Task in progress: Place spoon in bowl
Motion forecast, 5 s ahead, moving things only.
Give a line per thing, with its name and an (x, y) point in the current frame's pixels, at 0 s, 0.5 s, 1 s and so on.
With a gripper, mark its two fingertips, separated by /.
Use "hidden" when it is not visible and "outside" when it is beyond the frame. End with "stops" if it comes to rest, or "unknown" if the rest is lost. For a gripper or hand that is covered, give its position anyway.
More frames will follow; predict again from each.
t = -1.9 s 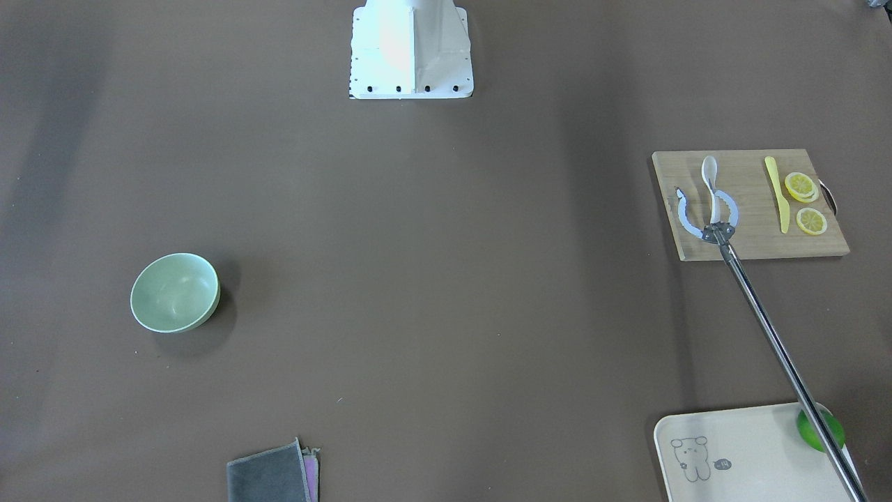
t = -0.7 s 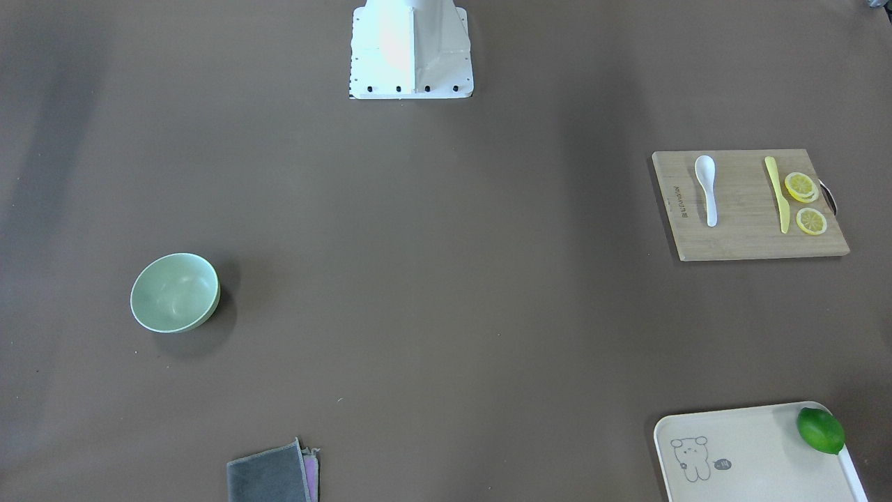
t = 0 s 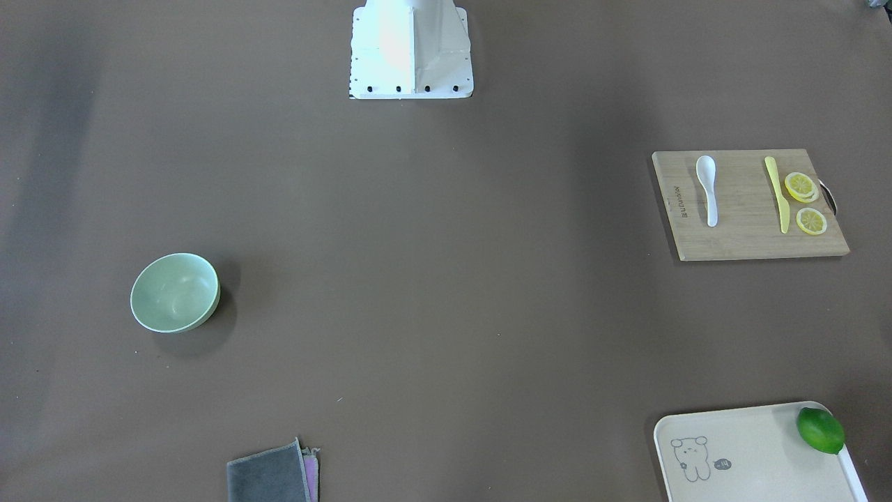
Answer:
pale green bowl: (176, 293) (176, 293) (176, 293) (180, 291) (197, 284) (214, 277) (267, 258) (358, 225) (405, 213) (416, 217) (426, 220)
robot's left gripper: outside outside outside outside outside outside outside outside/(890, 114) outside/(887, 115) outside/(884, 116) outside/(875, 117)
robot's right gripper: outside outside (121, 260)/(70, 259) (158, 286)/(119, 284) (165, 290)/(143, 286) (171, 283)/(169, 282) (238, 261)/(236, 260) (351, 214)/(350, 213) (380, 199)/(379, 199) (397, 208)/(390, 205) (406, 212)/(371, 200)

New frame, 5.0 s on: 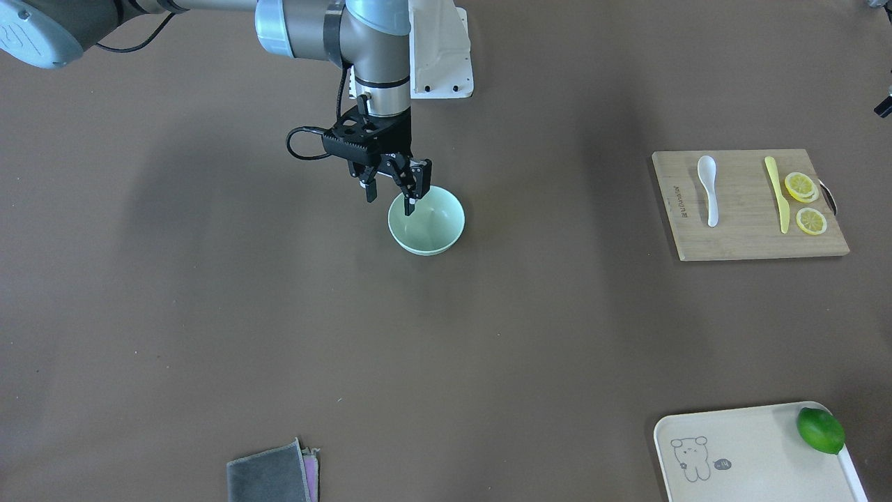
white spoon: (708, 187) (708, 187) (708, 187) (708, 187) (708, 187) (708, 187) (705, 187) (687, 187) (582, 190) (476, 193) (432, 201)
robot's left gripper: outside/(878, 117) (847, 156)/(807, 135) (790, 179)/(747, 166) (746, 194)/(705, 186) (734, 202)/(709, 197) (725, 209)/(706, 205) (715, 211)/(707, 209) (698, 211)/(690, 209) (618, 220)/(611, 219) (488, 217)/(482, 215) (436, 221)/(429, 219)
robot's right gripper: (407, 213)/(375, 202) (330, 214)/(276, 202) (150, 209)/(85, 207) outside outside outside outside outside outside stops

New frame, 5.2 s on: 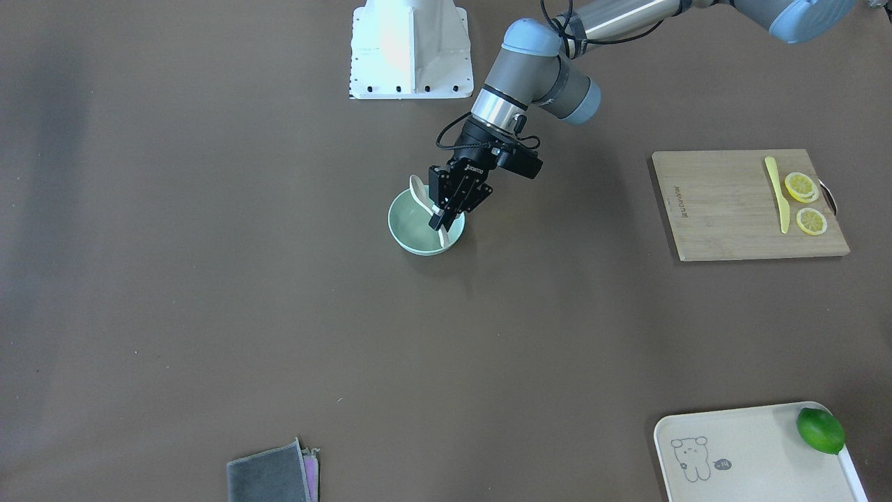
white spoon: (428, 206) (430, 216) (432, 225) (433, 234) stops
robot's left gripper: (441, 228)/(434, 227) (453, 236)/(442, 234) (472, 224)/(433, 219) (564, 194)/(517, 189) (748, 182)/(699, 169) (861, 167)/(808, 152) outside/(876, 140) outside outside outside outside

